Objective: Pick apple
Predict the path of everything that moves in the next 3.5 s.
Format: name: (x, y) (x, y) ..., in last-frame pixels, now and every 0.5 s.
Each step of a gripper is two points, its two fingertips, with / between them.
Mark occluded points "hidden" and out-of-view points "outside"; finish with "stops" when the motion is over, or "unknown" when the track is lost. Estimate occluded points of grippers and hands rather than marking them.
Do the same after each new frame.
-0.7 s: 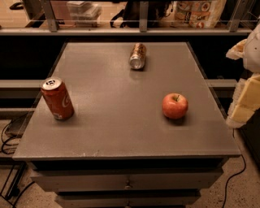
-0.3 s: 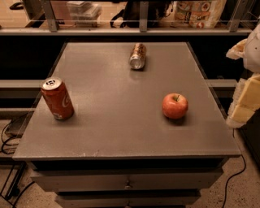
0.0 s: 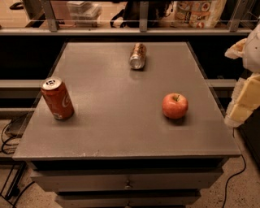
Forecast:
red apple: (175, 106) (175, 106) (175, 106) (175, 106) (175, 106) (174, 106) (180, 91) (186, 76)
robot gripper: (230, 123)/(226, 54) (217, 125)/(215, 62) (201, 127)/(200, 69) (185, 128)/(186, 77) (174, 125)/(176, 85) (168, 118)/(169, 93) (174, 103)/(174, 78) (181, 89)/(180, 63)

